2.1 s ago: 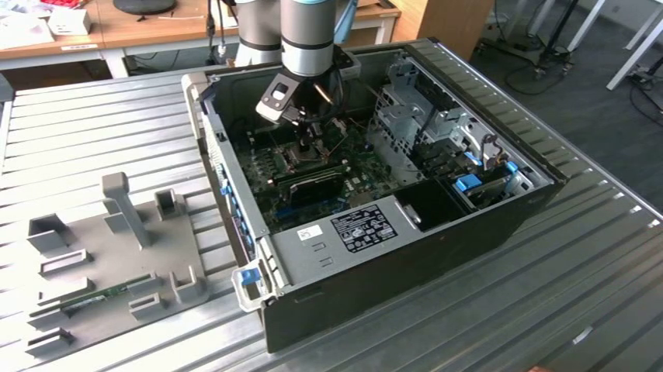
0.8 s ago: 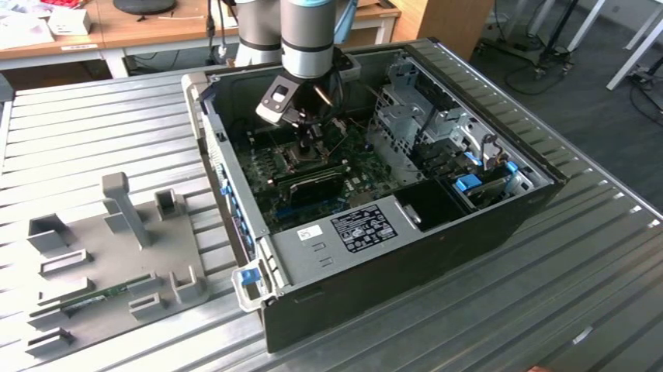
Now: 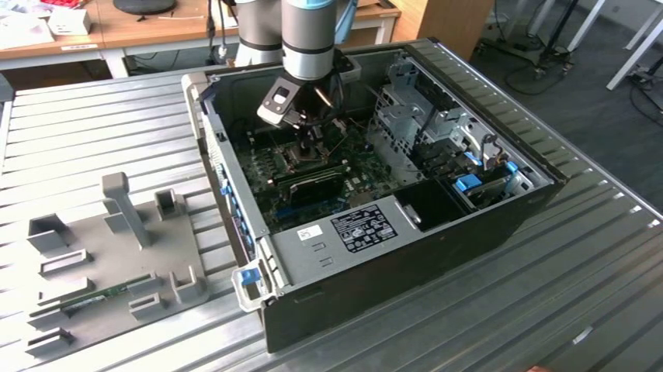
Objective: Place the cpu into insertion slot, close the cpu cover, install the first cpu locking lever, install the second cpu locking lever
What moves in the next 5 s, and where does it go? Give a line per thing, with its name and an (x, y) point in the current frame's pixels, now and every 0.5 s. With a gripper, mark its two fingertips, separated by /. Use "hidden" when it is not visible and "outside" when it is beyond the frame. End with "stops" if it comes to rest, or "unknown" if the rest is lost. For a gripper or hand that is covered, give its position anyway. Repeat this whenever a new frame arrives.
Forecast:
black robot gripper: (307, 157)/(300, 146) (307, 158)/(300, 146) (307, 158)/(300, 147) (308, 160)/(300, 145) (308, 160)/(299, 145) (307, 158)/(299, 143) (307, 154)/(299, 139) (307, 150)/(299, 136) stops

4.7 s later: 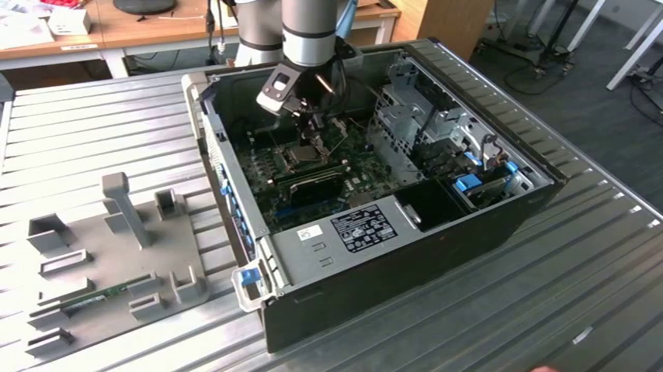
black robot gripper: (307, 148)/(299, 134) (307, 143)/(299, 130) (307, 139)/(299, 126) (307, 136)/(299, 123) (307, 134)/(299, 120) (307, 131)/(300, 117) (308, 128)/(300, 115) (308, 125)/(301, 112) stops

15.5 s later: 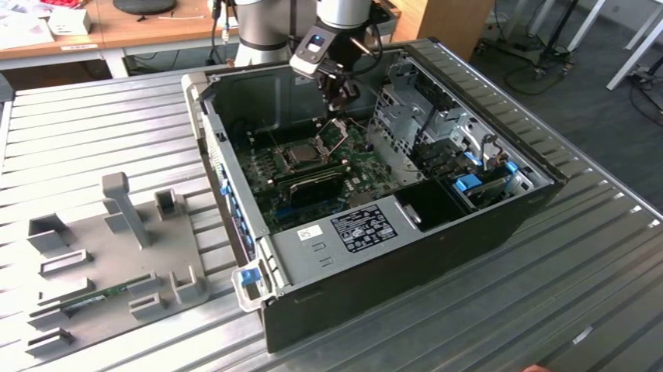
black robot gripper: (331, 118)/(324, 104) (332, 118)/(325, 104) (333, 117)/(326, 104) (334, 117)/(327, 104) (335, 117)/(328, 103) (336, 116)/(329, 104) (336, 116)/(330, 105) (336, 115)/(331, 106) (337, 115)/(333, 107) (339, 114)/(336, 107) (342, 114)/(339, 108)

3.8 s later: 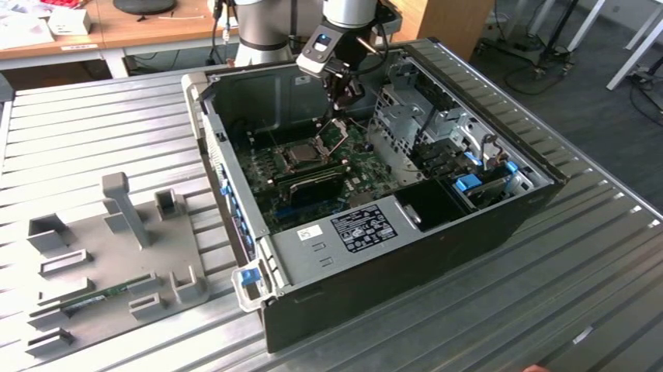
black robot gripper: (336, 115)/(331, 106) (338, 114)/(335, 107) (341, 114)/(338, 107) (343, 113)/(341, 108) (346, 113)/(344, 108) (350, 113)/(347, 109) (351, 113)/(349, 109) (351, 113)/(349, 109) (351, 113)/(349, 109) (350, 116)/(348, 112) (350, 120)/(348, 116)

